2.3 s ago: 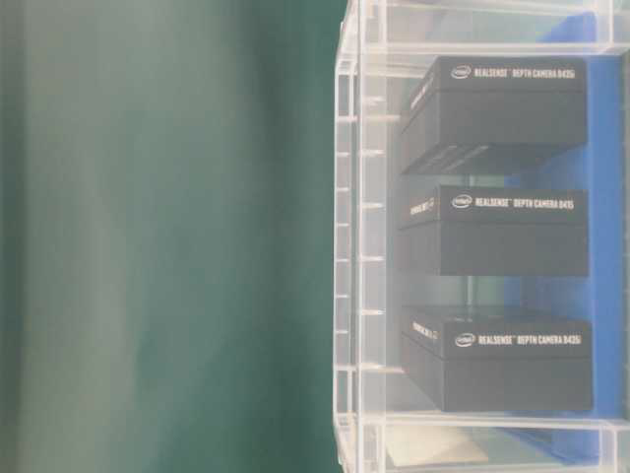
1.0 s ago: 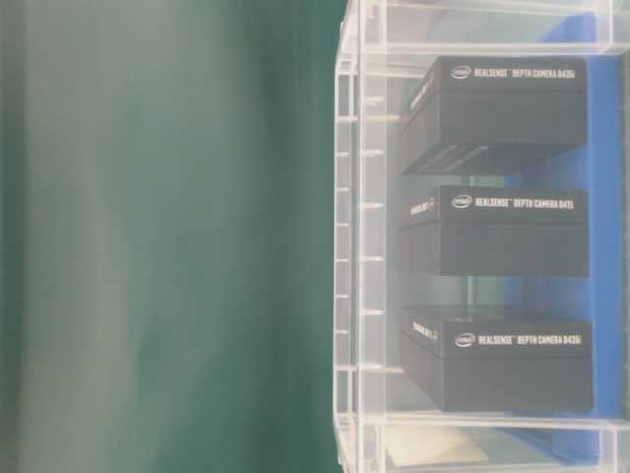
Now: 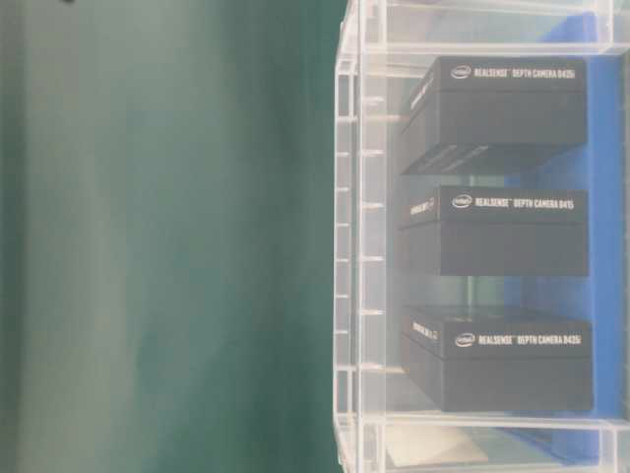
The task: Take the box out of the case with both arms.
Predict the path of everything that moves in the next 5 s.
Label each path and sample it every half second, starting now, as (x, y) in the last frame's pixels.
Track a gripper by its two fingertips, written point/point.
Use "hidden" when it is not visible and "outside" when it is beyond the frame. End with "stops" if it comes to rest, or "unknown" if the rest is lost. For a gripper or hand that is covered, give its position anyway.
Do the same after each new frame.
left gripper: outside outside (246, 325)/(256, 412) (259, 303)/(268, 390) (262, 299)/(271, 387) (264, 299)/(273, 387) (270, 299)/(279, 387) (276, 299)/(285, 386) (330, 302)/(339, 389) (397, 305)/(405, 393) (434, 305)/(440, 391)
right gripper: outside outside (307, 92)/(297, 172) (309, 99)/(299, 180) (309, 98)/(298, 179) (311, 96)/(301, 177) (315, 93)/(308, 174) (320, 89)/(315, 171) (367, 88)/(362, 169) (425, 87)/(420, 167) (427, 92)/(420, 172)

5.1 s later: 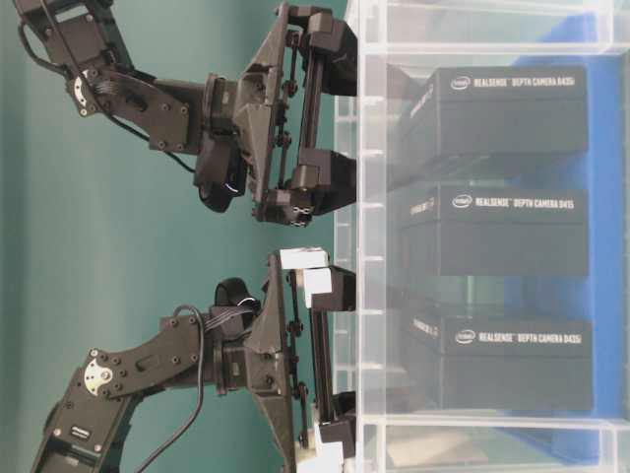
black RealSense D435i box: (493, 122) (494, 127) (493, 116) (454, 116) (406, 115) (328, 110) (231, 103) (180, 100) stops
black RealSense D435i box: (495, 355) (495, 355) (495, 359) (453, 356) (401, 354) (307, 354) (190, 367) (143, 373) stops
left gripper: (440, 305)/(446, 390) (441, 305)/(446, 390) (441, 311)/(446, 390) (403, 308)/(408, 388) (356, 304)/(362, 385) (261, 305)/(269, 388) (152, 321)/(161, 402) (108, 328)/(117, 408) stops
right gripper: (427, 93)/(420, 172) (434, 100)/(425, 181) (439, 86)/(433, 162) (404, 87)/(399, 162) (362, 88)/(357, 163) (295, 84)/(290, 159) (206, 77)/(200, 151) (156, 72)/(149, 147) stops

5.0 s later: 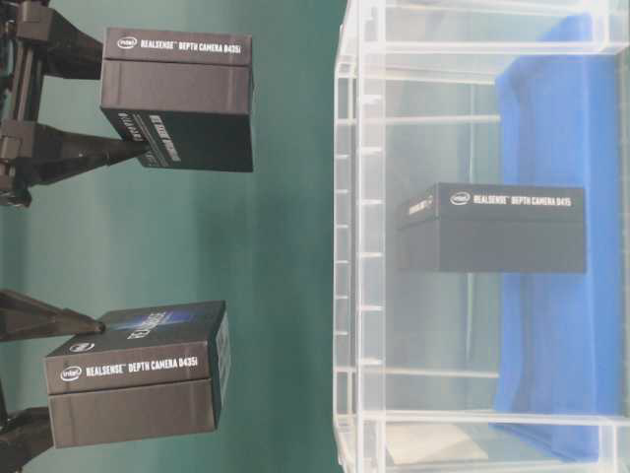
black RealSense D435i box: (178, 99) (178, 99) (172, 86) (143, 56) (102, 21) (86, 1) (84, 0) (84, 0) (89, 0) (165, 1) (344, 5)
black RealSense D435i box: (139, 373) (140, 372) (132, 373) (109, 388) (81, 429) (78, 457) (90, 465) (96, 466) (103, 467) (181, 468) (360, 466)
left gripper: (103, 327)/(113, 408) (104, 326)/(114, 407) (96, 323)/(105, 410) (64, 326)/(71, 431) outside (1, 402)/(0, 471) (7, 403)/(0, 471) (13, 404)/(0, 471) (20, 406)/(7, 471) (112, 411)/(101, 471) (326, 417)/(319, 471)
right gripper: (155, 72)/(148, 147) (155, 72)/(148, 147) (148, 59)/(142, 139) (113, 25)/(108, 116) (50, 0)/(48, 70) (22, 0)/(23, 31) (20, 0)/(22, 27) (21, 0)/(23, 27) (26, 0)/(28, 25) (111, 0)/(112, 21) (315, 0)/(313, 13)

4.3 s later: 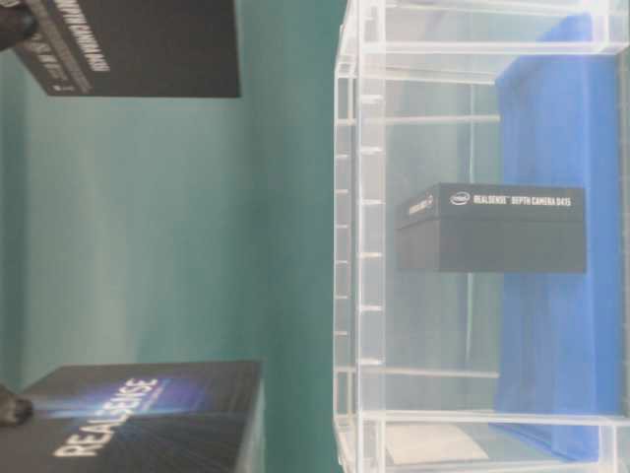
black RealSense D435i box: (96, 0) (276, 4) (456, 7) (602, 13) (613, 30) (623, 46) (624, 54) (622, 59) (620, 64) stops
black RealSense D435i box: (113, 469) (292, 467) (471, 465) (616, 461) (622, 448) (627, 436) stops
left gripper: (30, 408)/(18, 471) (244, 415)/(236, 471) (458, 421)/(454, 471) (628, 423)/(628, 471) (628, 406)/(628, 471) (628, 390)/(628, 471) (510, 390)/(511, 471) (361, 395)/(364, 471) (212, 399)/(217, 471) (130, 392)/(134, 471) (70, 382)/(74, 471)
right gripper: (33, 0)/(35, 24) (237, 0)/(236, 16) (441, 0)/(437, 8) (605, 0)/(598, 3) (605, 0)/(597, 9) (605, 0)/(596, 15) (498, 0)/(490, 17) (366, 0)/(359, 18) (233, 0)/(228, 19) (156, 0)/(151, 19) (98, 0)/(93, 19)

